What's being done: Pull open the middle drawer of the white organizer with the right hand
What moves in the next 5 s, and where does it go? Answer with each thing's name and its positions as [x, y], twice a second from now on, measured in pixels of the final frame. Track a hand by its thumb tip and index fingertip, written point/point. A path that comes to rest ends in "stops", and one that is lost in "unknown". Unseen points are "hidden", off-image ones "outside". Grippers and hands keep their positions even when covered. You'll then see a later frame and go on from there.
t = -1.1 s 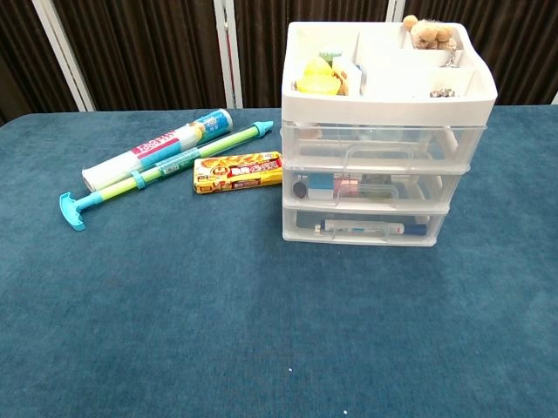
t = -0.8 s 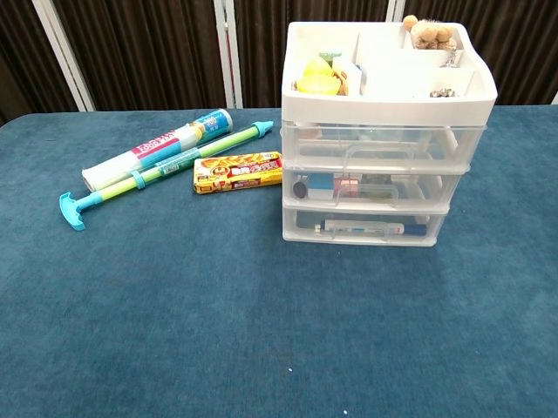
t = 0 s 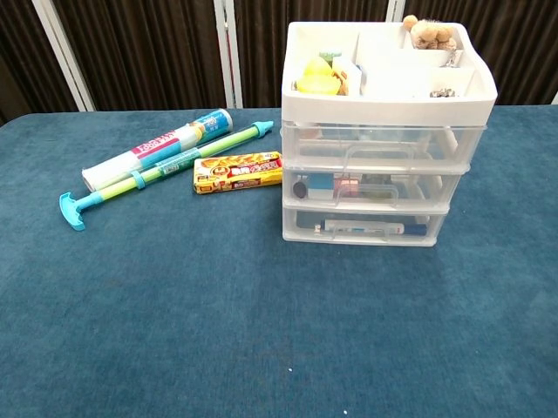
clear plastic drawer: [377, 135] [377, 135] [377, 135] [377, 135] [377, 135] [377, 135] [377, 135] [377, 135] [377, 135] [371, 141] [376, 153]
right robot hand: outside [534, 227]/[483, 181] [447, 204]/[422, 172] [405, 195]/[391, 169] [385, 185]/[375, 165] [364, 177]/[348, 165] [364, 162]/[338, 156] [370, 171]/[346, 165] [371, 161]/[350, 157] [355, 171]/[335, 167] [359, 186]/[336, 180]

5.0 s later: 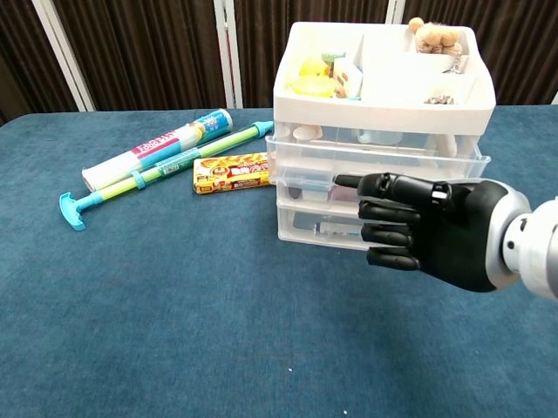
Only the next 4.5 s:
clear plastic drawer: [376, 153] [377, 152] [377, 152] [377, 152] [377, 152] [377, 153] [376, 161] [376, 176] [375, 188] [374, 191]
right robot hand: [359, 186]/[336, 180] [356, 233]/[344, 212] [413, 233]/[381, 195] [437, 195]/[396, 147] [414, 178]/[383, 130] [409, 179]/[378, 153] [408, 190]/[372, 179] [418, 208]/[377, 199] [419, 226]/[374, 199] [444, 220]/[399, 146]

